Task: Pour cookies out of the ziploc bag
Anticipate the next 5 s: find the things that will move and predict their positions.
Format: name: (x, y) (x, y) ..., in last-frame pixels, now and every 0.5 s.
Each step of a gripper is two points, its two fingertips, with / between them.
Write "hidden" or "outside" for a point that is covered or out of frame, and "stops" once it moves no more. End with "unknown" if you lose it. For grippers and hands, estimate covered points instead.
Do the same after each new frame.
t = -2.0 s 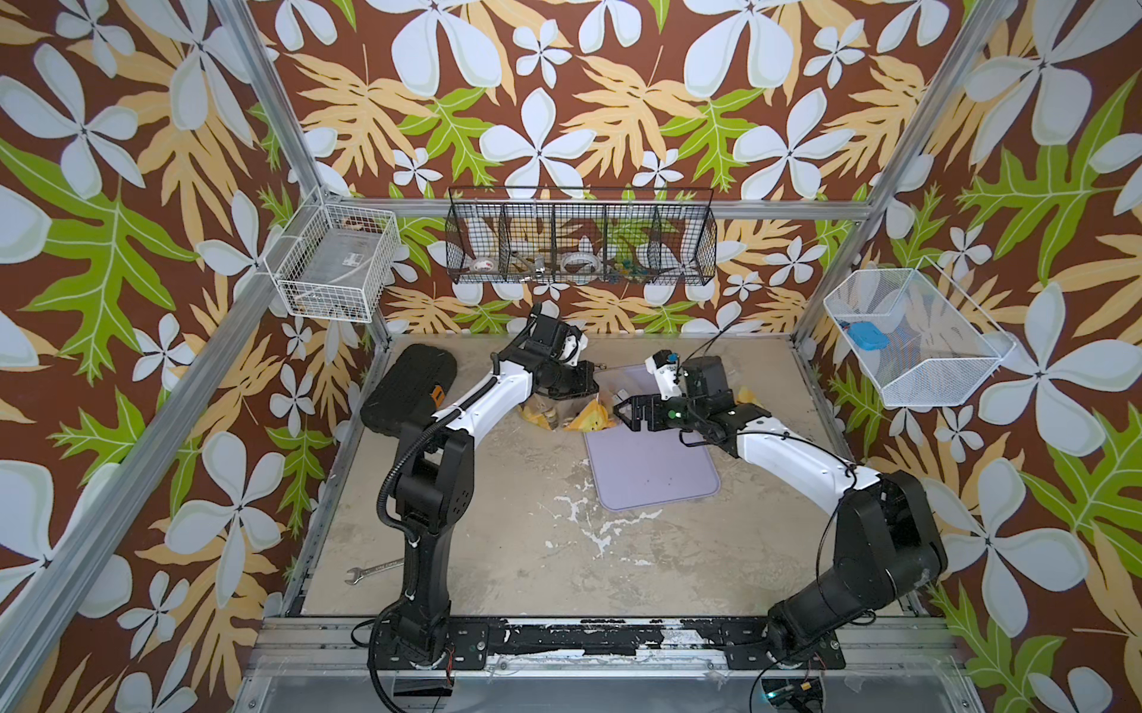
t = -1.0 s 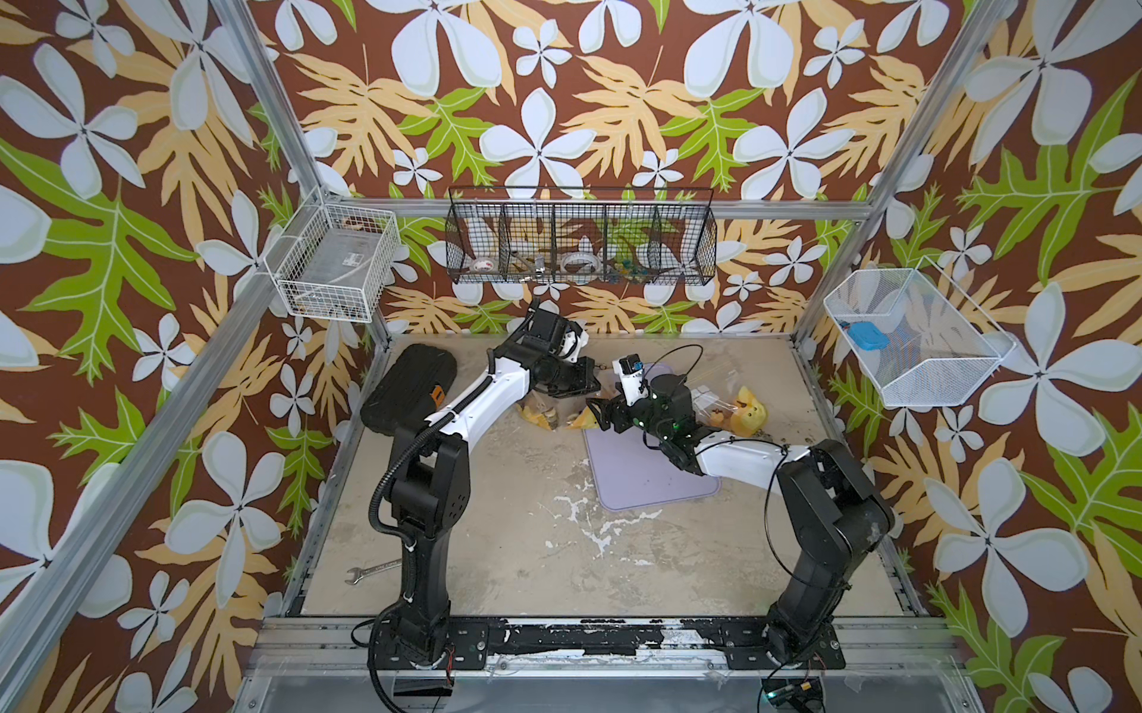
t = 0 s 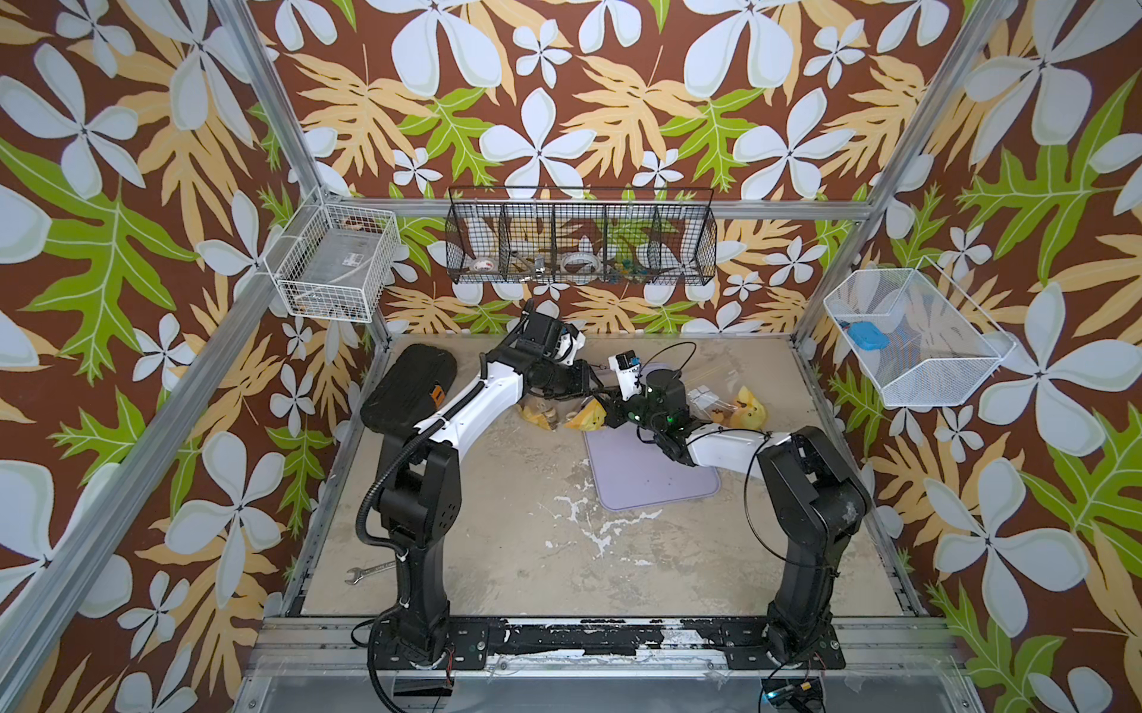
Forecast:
clear ziploc bag with yellow print: (582, 410) (592, 406) (605, 410) (607, 410) (608, 410) (608, 409) (611, 405) stops
small assorted cookies: (575, 412) (594, 413) (608, 419) (612, 419) (614, 417) (614, 417) (617, 414) (623, 408) stops
robot's left gripper: (590, 391)/(603, 388) (539, 413)/(565, 403) (547, 410)/(572, 399) (566, 419)/(591, 409) (573, 423)/(595, 412) (587, 415)/(592, 412) (595, 400)/(595, 400) (591, 397)/(596, 395) (576, 401)/(595, 395) (570, 406)/(594, 398) (581, 405)/(593, 400)
robot's right gripper: (593, 391)/(594, 391) (599, 384)/(600, 384) (615, 387)/(616, 387) (614, 385)/(614, 385) (614, 384)/(615, 384) (614, 384)/(615, 384) (618, 377)/(619, 377) stops

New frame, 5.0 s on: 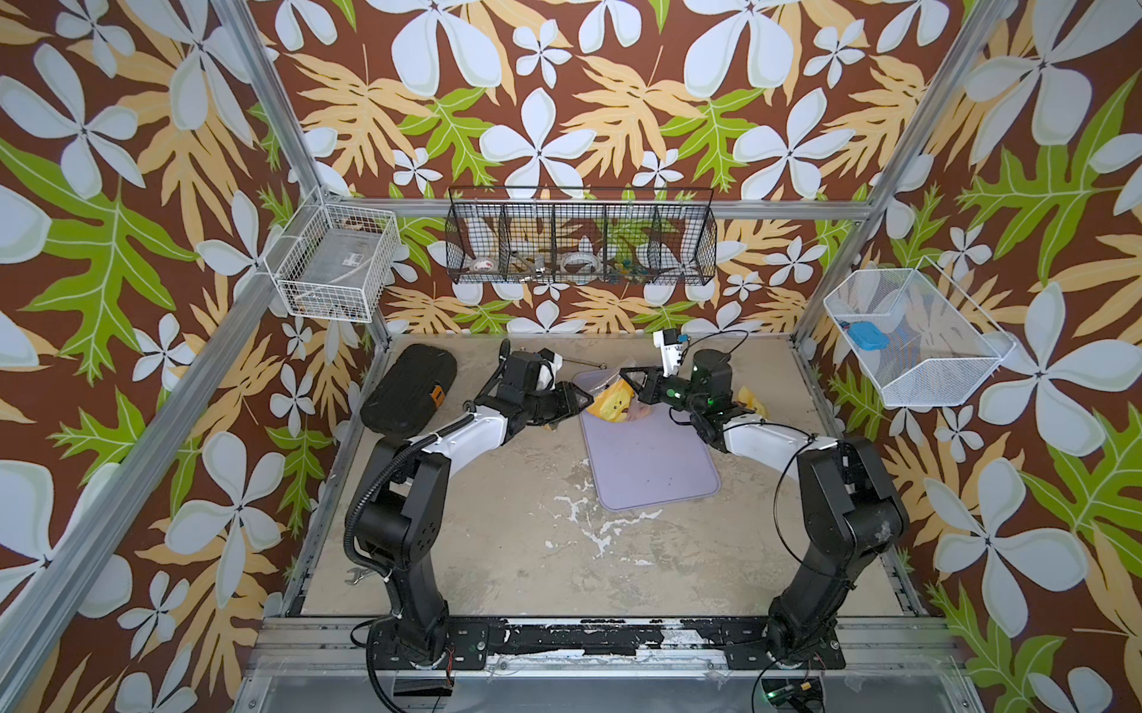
clear ziploc bag with yellow print: (612, 399) (612, 406) (617, 405) (622, 403) (622, 402) (621, 402) (622, 401) (625, 398) (628, 395) (632, 395) (639, 398)
robot's left gripper: (581, 405)/(593, 400) (589, 403)/(594, 400) (567, 422)/(594, 409) (605, 405)/(628, 390) (597, 391)/(620, 375) (584, 402)/(605, 395) (605, 401)/(606, 400) (609, 393)/(610, 393) (611, 390)/(612, 389) (616, 384)/(617, 384) (638, 388)/(639, 388)
robot's right gripper: (620, 371)/(621, 371) (621, 382)/(621, 382) (627, 377)/(627, 377) (628, 377)/(629, 377) (629, 376)/(629, 376) (629, 376)/(630, 376) (629, 376)/(630, 376) (631, 377)/(641, 378) (649, 399)/(679, 404) (673, 428)/(708, 435) (691, 432)/(727, 443)

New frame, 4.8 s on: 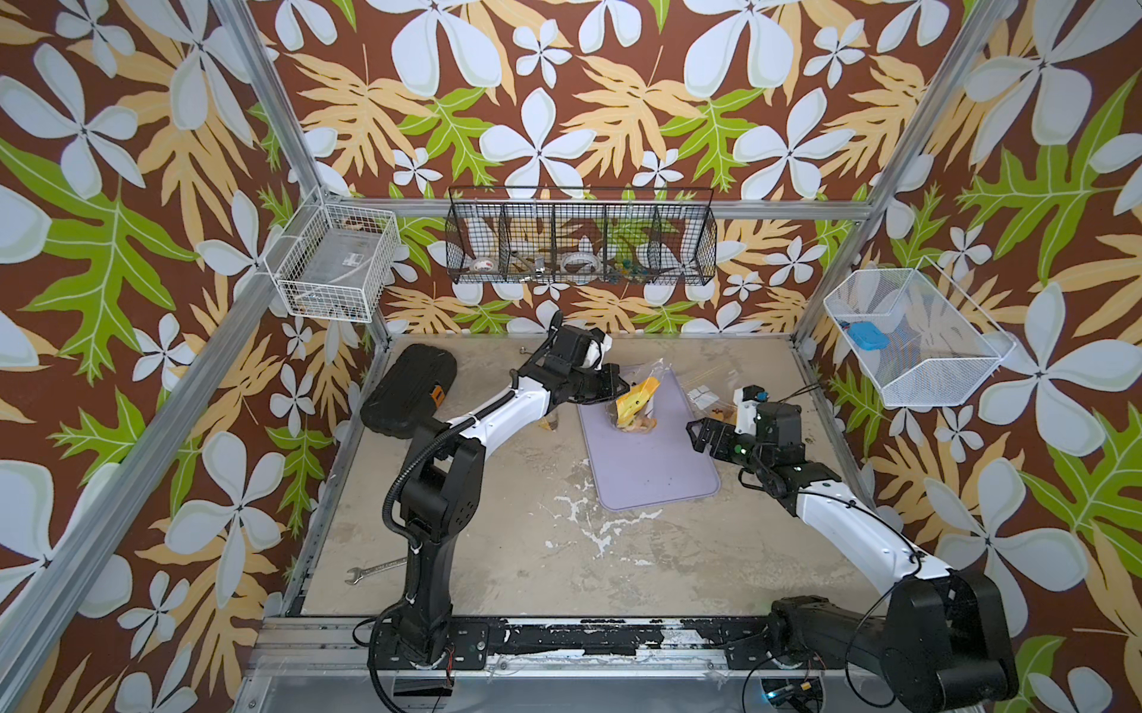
clear ziploc bag with yellow print: (637, 396) (643, 402) (651, 406) (660, 402) (659, 410) (656, 417) (648, 391) (650, 396) (653, 406) (653, 402) (651, 394)
robot's left gripper: (629, 389)/(630, 389) (657, 395)/(658, 395) (670, 384)/(671, 383) (671, 383)/(672, 383) (647, 404)/(648, 403) (646, 394)/(647, 394) (647, 386)/(647, 386) (644, 391)/(644, 391) (652, 388)/(653, 388) (651, 398)/(651, 398) (652, 384)/(653, 384)
robot's right gripper: (687, 426)/(722, 436) (701, 439)/(737, 452) stops

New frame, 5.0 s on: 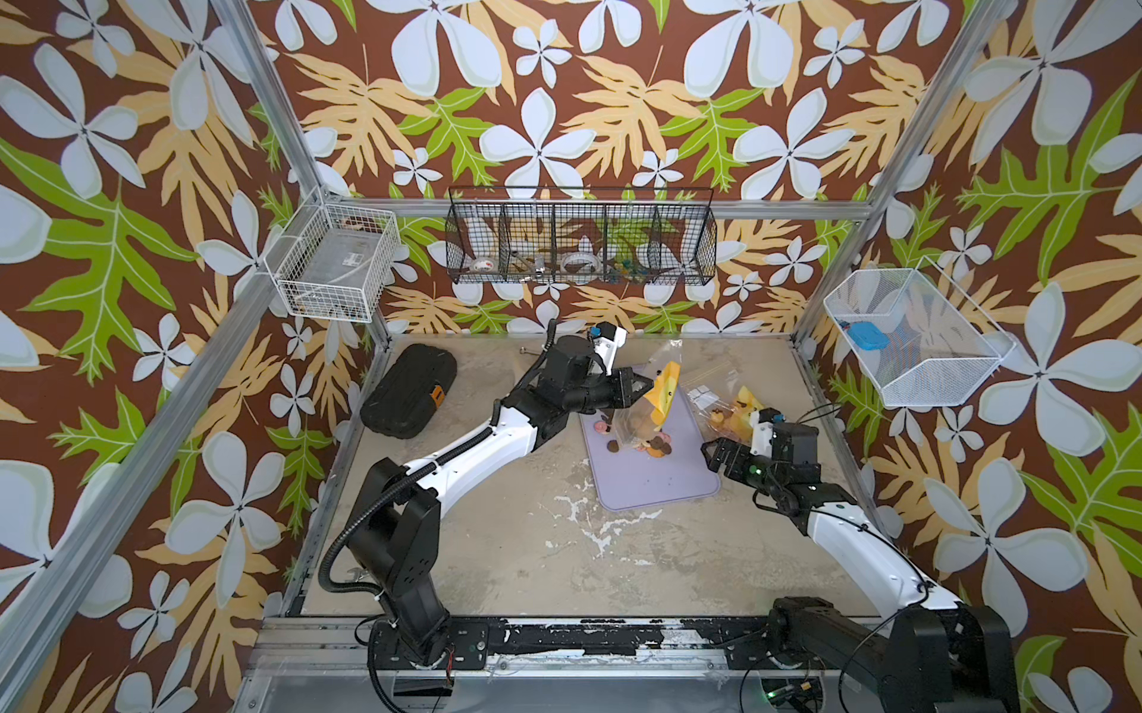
clear ziploc bag with yellow print: (651, 394) (646, 410) (654, 374) (653, 408) (585, 356) hidden hidden (434, 462) (450, 469) stops
robot's left gripper: (652, 384)/(653, 384) (641, 399)/(642, 399) (654, 356)/(655, 356) (636, 410)/(637, 410) (567, 357)/(568, 357) (421, 370)/(422, 370) (399, 437)/(400, 437) (422, 446)/(433, 441) (448, 425)/(486, 404) (495, 402)/(526, 383) (456, 438)/(484, 413)
robot's right gripper: (703, 447)/(738, 461) (701, 450)/(736, 464) (701, 448)/(736, 462) (701, 450)/(736, 464) (699, 449)/(734, 463) (694, 444)/(727, 458) (676, 451)/(708, 462) (675, 449)/(707, 460) (678, 447)/(710, 457) (634, 430)/(667, 429) (529, 403)/(559, 385)

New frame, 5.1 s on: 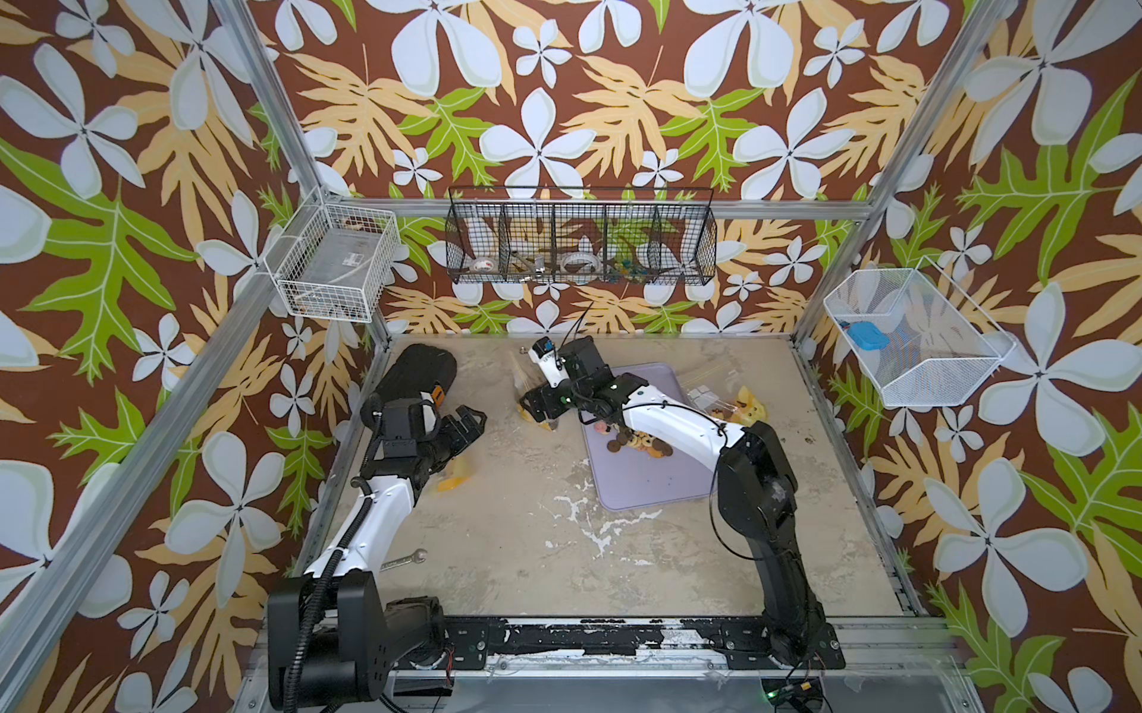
robot's left gripper: (456, 442)/(484, 417) (465, 437)/(490, 412) (482, 405)/(505, 382) (506, 389)/(527, 367) (513, 395)/(531, 376) (513, 396)/(530, 379) (513, 397)/(530, 380) (518, 402)/(534, 386) (526, 405)/(539, 393) stops
robot's right gripper: (520, 402)/(548, 385) (524, 394)/(540, 385) (533, 396)/(544, 390) (536, 394)/(540, 393) (537, 397)/(543, 394) (534, 389)/(540, 387) (537, 392)/(541, 391) (541, 391)/(542, 391) (541, 396)/(542, 395) stops

